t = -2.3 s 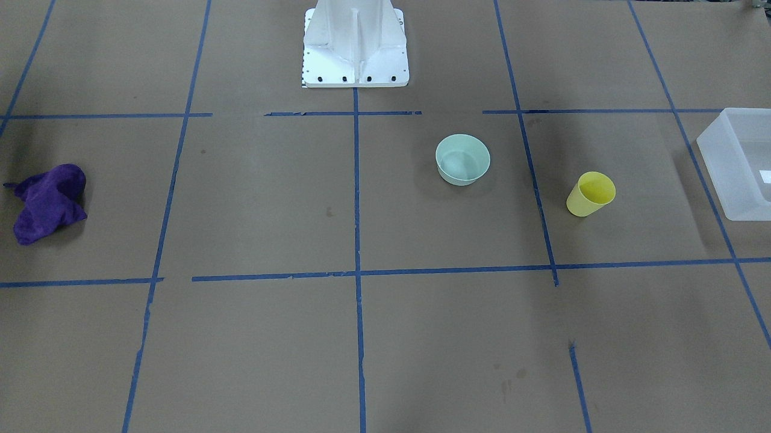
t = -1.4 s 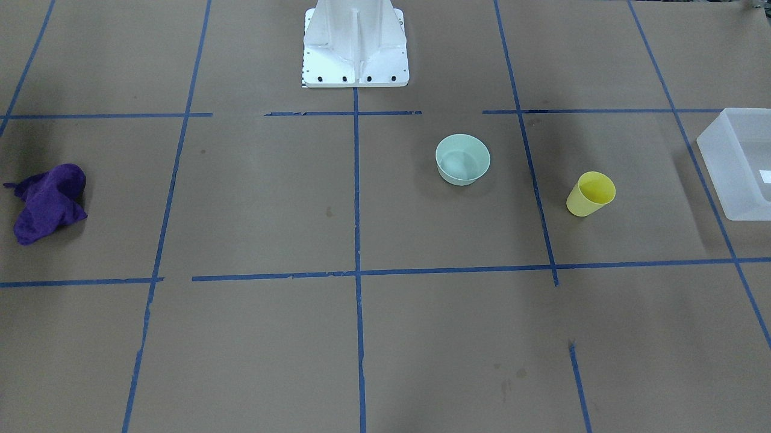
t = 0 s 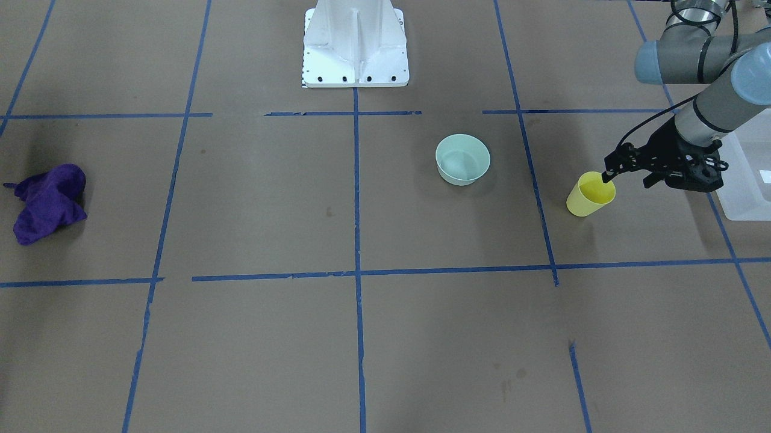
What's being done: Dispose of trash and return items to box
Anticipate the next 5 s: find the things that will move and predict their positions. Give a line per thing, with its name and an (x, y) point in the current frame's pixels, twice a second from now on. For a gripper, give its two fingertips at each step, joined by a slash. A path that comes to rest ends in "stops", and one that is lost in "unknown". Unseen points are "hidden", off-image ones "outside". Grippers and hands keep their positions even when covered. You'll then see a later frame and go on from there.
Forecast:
yellow cup: (590, 194) (590, 194) (610, 191) (664, 183) (718, 176) hidden hidden hidden (767, 180) stops
robot's left gripper: (642, 185)/(604, 180) (627, 193)/(590, 187) (615, 200)/(595, 195) (607, 195)/(606, 194) (693, 185)/(692, 184) outside outside outside outside outside outside
robot's right gripper: outside outside outside outside (53, 232)/(5, 235) (206, 191)/(167, 192) (262, 173)/(224, 171) (171, 195)/(130, 191) (97, 194)/(52, 189) (71, 201)/(23, 193) (64, 207)/(19, 199)

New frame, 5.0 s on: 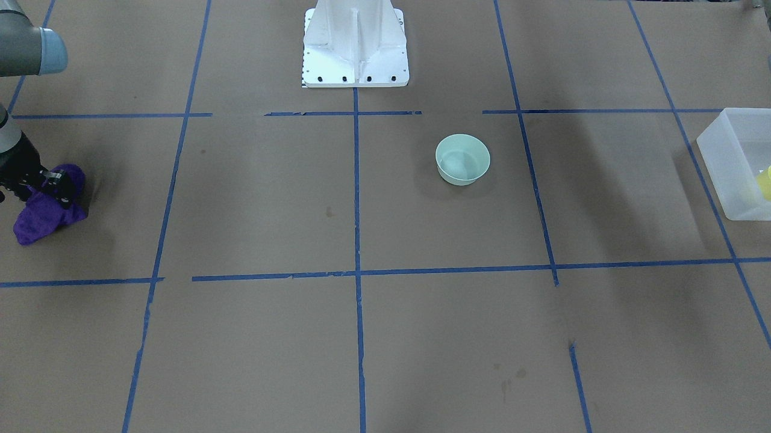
mint green bowl: (463, 159) (463, 159) (463, 159) (463, 159) (463, 159) (459, 156) (455, 153) (476, 157) (527, 169) (578, 180) hidden
robot's left gripper: outside outside/(743, 192) (619, 183)/(581, 178) (543, 168)/(506, 164) (518, 163)/(483, 163) (499, 155)/(465, 155) (482, 154)/(460, 155) (475, 158)/(473, 158) (539, 182)/(538, 182) (672, 198)/(670, 197) outside
robot's right gripper: (63, 207)/(22, 200) (48, 204)/(45, 203) outside outside outside outside outside outside outside outside outside

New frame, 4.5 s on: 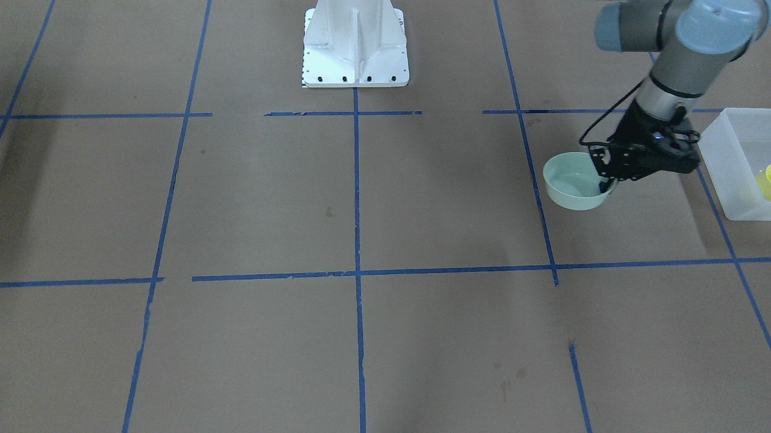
robot's left gripper: (672, 198)/(670, 197) outside outside outside outside outside outside outside/(736, 153) outside/(745, 143) outside/(752, 144) outside/(760, 149)

